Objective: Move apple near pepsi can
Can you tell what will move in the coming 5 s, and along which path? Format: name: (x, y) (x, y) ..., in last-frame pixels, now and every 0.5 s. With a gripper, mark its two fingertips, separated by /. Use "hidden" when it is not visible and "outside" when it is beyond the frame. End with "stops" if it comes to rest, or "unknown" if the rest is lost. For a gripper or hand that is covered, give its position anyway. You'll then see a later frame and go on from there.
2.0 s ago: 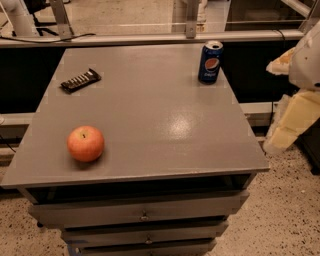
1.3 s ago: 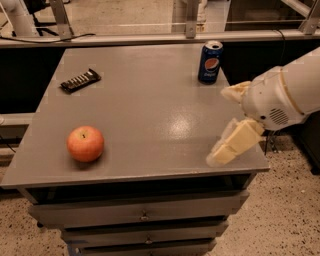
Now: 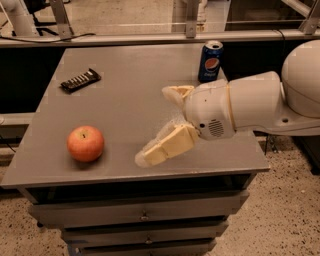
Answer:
red apple: (86, 144) (86, 144) (86, 144) (86, 144) (84, 142) (84, 141) (94, 137) (116, 123) (133, 113) (149, 108) (187, 97)
robot gripper: (138, 161)/(164, 90) (119, 163)/(144, 94) (99, 165)/(125, 98) (81, 168)/(108, 103) (71, 162)/(94, 114) (66, 156)/(84, 122) (76, 151)/(94, 119) (99, 137)/(117, 106) (115, 127)/(134, 96) (131, 122)/(151, 91) (168, 110)/(191, 79)

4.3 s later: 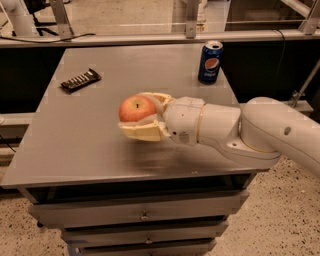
red apple: (138, 112) (174, 101) (214, 89) (231, 82) (240, 79) (243, 77) (242, 77) (234, 78) (228, 79) stops
robot gripper: (119, 125)/(138, 94) (155, 114)/(177, 83) (194, 101)/(218, 72) (212, 92)/(236, 66) (222, 86)/(245, 64) (226, 82)/(248, 64) (226, 82)/(246, 66) (219, 82)/(240, 67) (213, 83)/(234, 70) stops

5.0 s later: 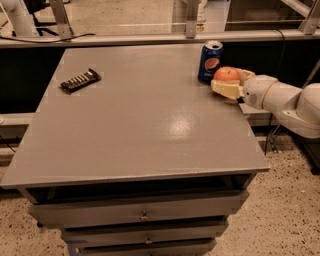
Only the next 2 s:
red apple: (227, 79) (226, 78) (223, 78) (222, 79) (221, 79)
robot gripper: (212, 83)/(233, 70) (208, 86)/(233, 68) (198, 95)/(235, 68) (200, 97)/(238, 68) (209, 101)/(247, 68)

